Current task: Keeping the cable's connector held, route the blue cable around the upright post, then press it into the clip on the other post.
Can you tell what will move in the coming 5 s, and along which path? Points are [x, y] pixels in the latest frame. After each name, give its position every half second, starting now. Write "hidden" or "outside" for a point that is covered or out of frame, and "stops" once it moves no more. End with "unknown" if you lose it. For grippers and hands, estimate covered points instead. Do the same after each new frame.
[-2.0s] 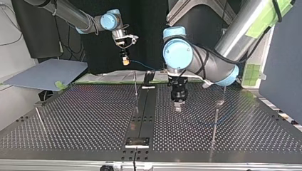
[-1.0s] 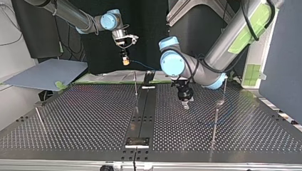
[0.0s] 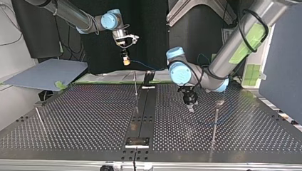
robot's left gripper: [193, 106] [193, 107] [190, 103] [190, 99] [188, 92] [187, 85] [185, 80] [181, 76] [175, 69] [168, 67] [162, 65]

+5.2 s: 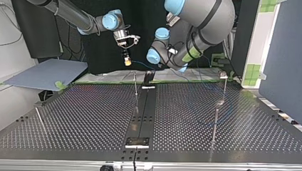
robot's left gripper: [161, 63] [158, 61] [157, 63] [160, 66] [160, 71] [162, 72] [175, 78] [175, 77] [171, 72] [167, 70] [159, 72]

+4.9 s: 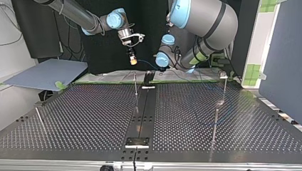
blue cable: [194, 96] [193, 96] [192, 96] [191, 96] [190, 96] [189, 97] [188, 97] [187, 98] stops
robot's left gripper: [160, 71] [155, 74] [155, 75] [155, 75] [156, 76] [155, 78] [157, 79] [155, 79] [155, 80] [153, 77] [156, 79]
robot's right gripper: [134, 61] [132, 61] [128, 61] [127, 60] [126, 58] [124, 58] [122, 58] [118, 58] [116, 58] [117, 58] [114, 58]

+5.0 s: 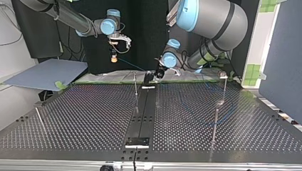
blue cable: [185, 96] [185, 96] [185, 94] [186, 93] [187, 93] [189, 92] [190, 92] [192, 91] [193, 90] stops
robot's left gripper: [156, 79] [160, 78] [159, 74] [160, 76] [155, 74] [151, 72] [152, 72] [153, 70] [153, 70] [152, 73] [150, 71]
robot's right gripper: [114, 58] [112, 58] [111, 58] [111, 58] [112, 58] [117, 63] [119, 64] [124, 64] [130, 63] [133, 62] [136, 62]

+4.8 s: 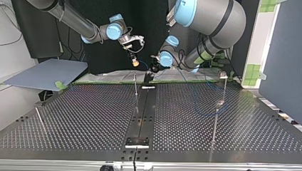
robot's left gripper: [151, 72] [148, 72] [149, 75] [153, 78] [152, 79] [148, 78] [147, 78] [148, 78] [147, 78] [148, 79] [151, 78]
robot's right gripper: [135, 62] [137, 62] [140, 61] [139, 60] [140, 60] [140, 60] [140, 59] [140, 60] [140, 60] [137, 56] [131, 57]

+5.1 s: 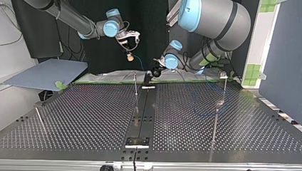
blue cable: [193, 90] [194, 88] [195, 85] [195, 84] [194, 84] [195, 84] [195, 84] [195, 84] [195, 84] [194, 84] [193, 83]
robot's left gripper: [152, 77] [154, 68] [155, 66] [159, 71] [160, 67] [159, 71] [158, 72] [153, 74] [154, 73] [157, 71] [153, 65]
robot's right gripper: [130, 57] [130, 59] [135, 57] [133, 58] [131, 58] [132, 58] [132, 58] [133, 57] [133, 57] [127, 58] [120, 60]

